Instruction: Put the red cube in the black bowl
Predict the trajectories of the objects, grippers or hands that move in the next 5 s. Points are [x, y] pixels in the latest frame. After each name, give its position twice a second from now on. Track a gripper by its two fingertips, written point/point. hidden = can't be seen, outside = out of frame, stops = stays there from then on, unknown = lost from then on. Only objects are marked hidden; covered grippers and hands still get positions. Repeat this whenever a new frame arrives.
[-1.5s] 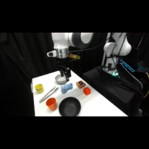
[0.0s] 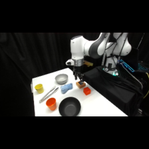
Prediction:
red cube: [87, 91] [87, 91] [87, 91] [87, 91] [87, 91] [87, 91] [86, 91] [85, 88] [83, 84] [80, 85] [76, 88]
gripper: [76, 79]/[82, 84] [80, 81]/[85, 86] [85, 84]/[90, 89] [85, 86]/[90, 91] [85, 88]/[90, 93] [85, 89]/[89, 94] [85, 91]/[88, 94] [84, 88]/[87, 91] [82, 84]/[85, 87] [81, 82]/[84, 85] [76, 84]/[79, 88]

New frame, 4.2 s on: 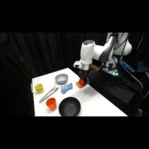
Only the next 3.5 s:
red cube: [83, 82] [78, 86] [74, 90] [70, 94] [67, 101] [68, 105] [70, 108] [70, 108]
gripper: [81, 82]/[84, 85] [79, 82]/[82, 86] [74, 86]/[76, 90] [69, 93]/[72, 98] [66, 100]/[69, 105] [66, 102]/[69, 108] [65, 99]/[70, 109] [66, 92]/[71, 101]

